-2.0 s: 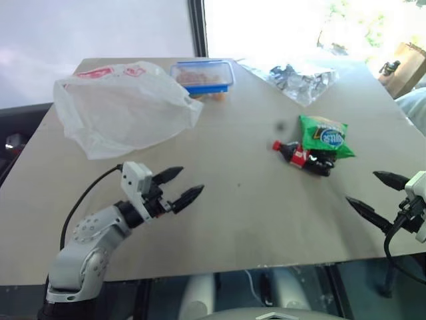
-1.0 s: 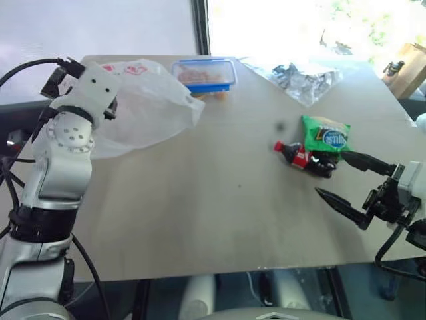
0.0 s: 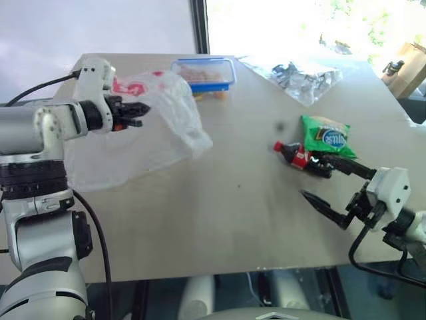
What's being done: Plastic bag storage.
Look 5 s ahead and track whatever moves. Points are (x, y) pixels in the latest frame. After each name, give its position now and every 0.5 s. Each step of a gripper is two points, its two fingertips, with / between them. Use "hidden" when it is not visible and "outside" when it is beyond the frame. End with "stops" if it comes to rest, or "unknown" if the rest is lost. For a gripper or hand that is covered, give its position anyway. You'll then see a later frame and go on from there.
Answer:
white plastic bag: (132, 131) (148, 131) (158, 128) (153, 147) (171, 150) (178, 139) (182, 135) (182, 133) (189, 129) (201, 125) (208, 141)
small cola bottle: (306, 159) (304, 158) (302, 155) (302, 154) (297, 152) (292, 159) (249, 183) (216, 149) (201, 134) (198, 130) hidden
left gripper: (148, 106)/(150, 109) (194, 103)/(195, 105) (188, 75)/(188, 77) (186, 103)/(187, 105) (188, 116)/(189, 118) (192, 81)/(192, 83) (196, 80)/(196, 83) (209, 82)/(209, 85) (223, 77)/(224, 80) (237, 67)/(238, 70) (229, 84)/(230, 87)
right gripper: (321, 157)/(300, 191) (315, 154)/(306, 176) (311, 147)/(300, 164) (312, 148)/(300, 165) (308, 150)/(296, 164) (303, 155)/(290, 171) (264, 180)/(251, 207) (227, 147)/(217, 164) (246, 121)/(229, 131) (283, 103)/(261, 115) (318, 125)/(294, 153)

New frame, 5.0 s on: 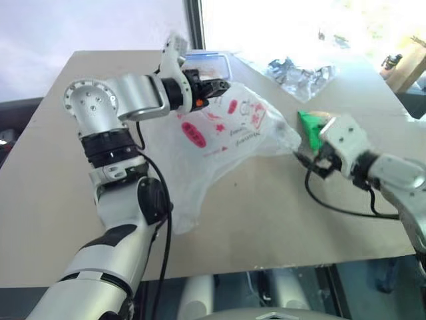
white plastic bag: (208, 141) (209, 140) (210, 139) (210, 139) (212, 133) (209, 127) (206, 124) (205, 128) (205, 128) (205, 129) (201, 131)
green snack packet: (323, 132) (323, 133) (324, 133) (322, 134) (326, 135) (295, 137) (254, 153) (233, 123) hidden (205, 123) (203, 123)
left gripper: (229, 84)/(230, 87) (227, 116)/(231, 128) (225, 148)/(232, 169) (223, 144)/(232, 178) (218, 130)/(223, 136) (217, 106)/(219, 109) (212, 93)/(212, 95) (210, 98)/(210, 100) (216, 90)/(217, 93) (210, 91)/(210, 94) (204, 97)/(205, 100)
right gripper: (318, 125)/(294, 153) (324, 128)/(306, 144) (329, 131)/(318, 136) (322, 133)/(319, 135) (325, 133)/(322, 136) (307, 134)/(305, 137) (270, 146)/(271, 149) (243, 119)/(242, 123) (194, 113)/(190, 120) (274, 92)/(251, 125) (268, 112)/(265, 115)

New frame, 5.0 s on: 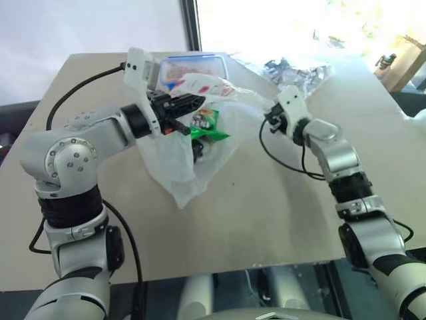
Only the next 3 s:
white plastic bag: (201, 131) (188, 132) (192, 131) (194, 127) (198, 70) (270, 57) (256, 125)
small cola bottle: (189, 140) (180, 143) (188, 141) (190, 138) hidden (274, 117) hidden
green snack packet: (203, 123) (196, 125) (202, 124) (203, 124) (212, 99) (283, 79) (266, 122)
left gripper: (204, 97)/(205, 100) (176, 150)/(180, 161) (180, 190)/(196, 209) (216, 171)/(217, 173) (79, 0)/(83, 0) (143, 0)/(146, 0) (184, 133)/(186, 134)
right gripper: (268, 112)/(265, 115) (268, 113)/(265, 115) (258, 117)/(256, 120) (261, 117)/(259, 119) (294, 1)/(292, 3) outside (314, 184)/(313, 187)

